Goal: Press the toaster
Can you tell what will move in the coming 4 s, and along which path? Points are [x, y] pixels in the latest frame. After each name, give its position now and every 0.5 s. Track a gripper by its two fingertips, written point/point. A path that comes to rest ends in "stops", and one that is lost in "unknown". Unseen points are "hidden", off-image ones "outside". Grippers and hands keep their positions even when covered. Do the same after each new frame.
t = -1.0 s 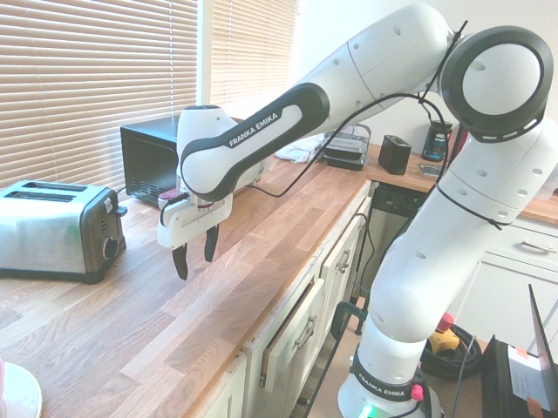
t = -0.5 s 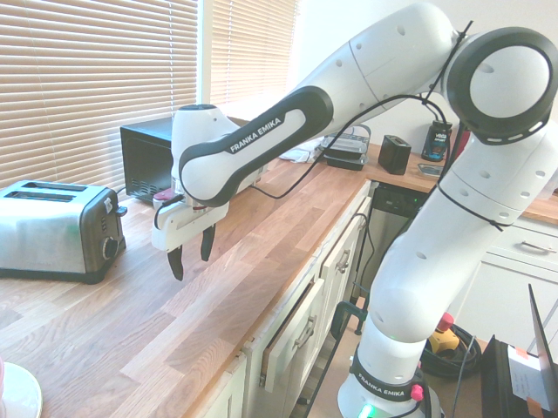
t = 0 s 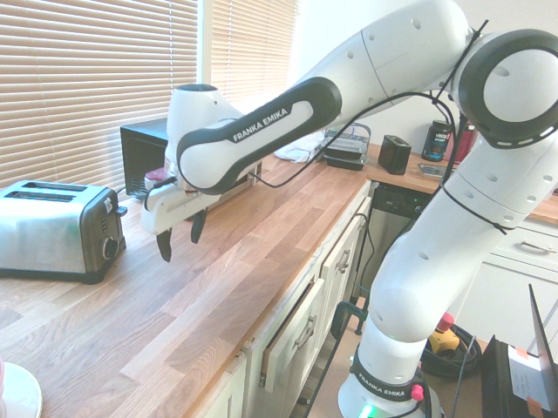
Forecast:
toaster lever: [122, 211] [122, 211] [122, 211] [122, 211] [122, 211] [122, 211] [122, 212] [123, 219] [123, 225]
robot gripper: [168, 261]/[194, 243] [130, 235]/[159, 219] [106, 216]/[137, 201] [95, 203]/[128, 190] [94, 198]/[126, 187] [106, 198]/[127, 191] [118, 205]/[125, 202] [120, 218]/[125, 215] [121, 227]/[126, 224]

